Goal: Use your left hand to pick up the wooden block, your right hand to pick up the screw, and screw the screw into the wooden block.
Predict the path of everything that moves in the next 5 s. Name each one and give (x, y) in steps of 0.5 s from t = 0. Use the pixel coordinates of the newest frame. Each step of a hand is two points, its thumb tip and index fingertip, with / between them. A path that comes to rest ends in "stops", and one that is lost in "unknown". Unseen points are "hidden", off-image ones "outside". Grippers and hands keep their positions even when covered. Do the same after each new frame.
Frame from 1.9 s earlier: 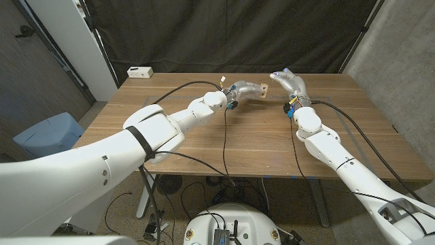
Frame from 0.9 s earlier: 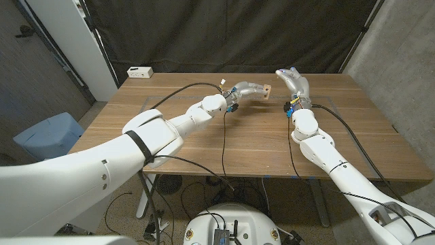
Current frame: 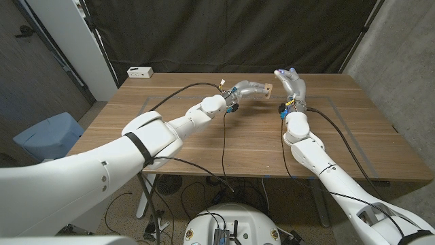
red-headed screw: (278, 72) (275, 74) (274, 75) (274, 76) (274, 78) stops
right robot hand: (275, 72)/(279, 71) (272, 74)/(276, 72) (271, 75)/(275, 73) (271, 77)/(276, 75) (272, 78)/(276, 76) stops

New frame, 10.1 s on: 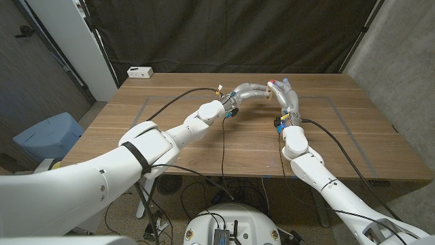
robot's right hand: (268, 80) (269, 79) (269, 77) (269, 75) (269, 74) (271, 75) (273, 77) (275, 79) stops

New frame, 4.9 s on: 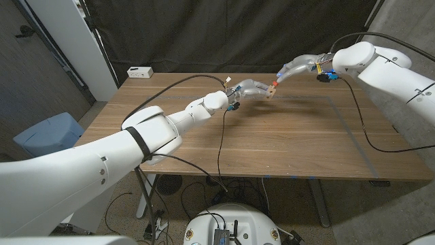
right robot hand: (277, 82)/(278, 76) (278, 82)/(278, 77) (279, 84)/(277, 80) (278, 84)/(277, 80) (278, 85)/(277, 81) (277, 86)/(277, 83) (278, 87)/(278, 84) (279, 88)/(279, 84) stops

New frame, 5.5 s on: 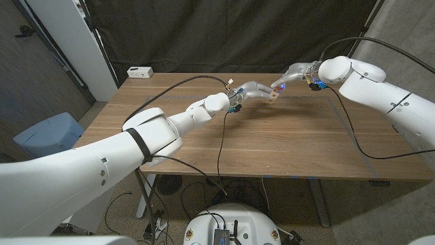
right robot hand: (272, 86)/(281, 87) (271, 85)/(281, 86) (271, 84)/(280, 85) (272, 83)/(280, 82) (274, 83)/(280, 80) (276, 83)/(280, 79) (278, 82)/(280, 77) (279, 83)/(280, 77) (280, 84)/(281, 77) (282, 85)/(281, 80) (283, 86)/(281, 82)

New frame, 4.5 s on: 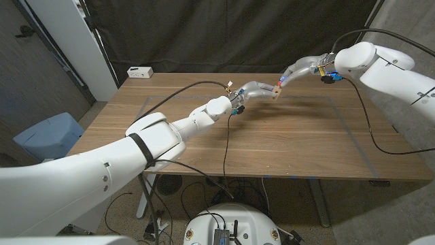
right robot hand: (282, 85)/(281, 80) (283, 86)/(281, 82) (283, 86)/(282, 82) (283, 86)/(282, 83) (282, 86)/(283, 83) (281, 86)/(283, 83) (279, 88)/(283, 84) (275, 90)/(284, 85) (276, 87)/(285, 85) (274, 85)/(285, 85) (273, 82)/(284, 84)

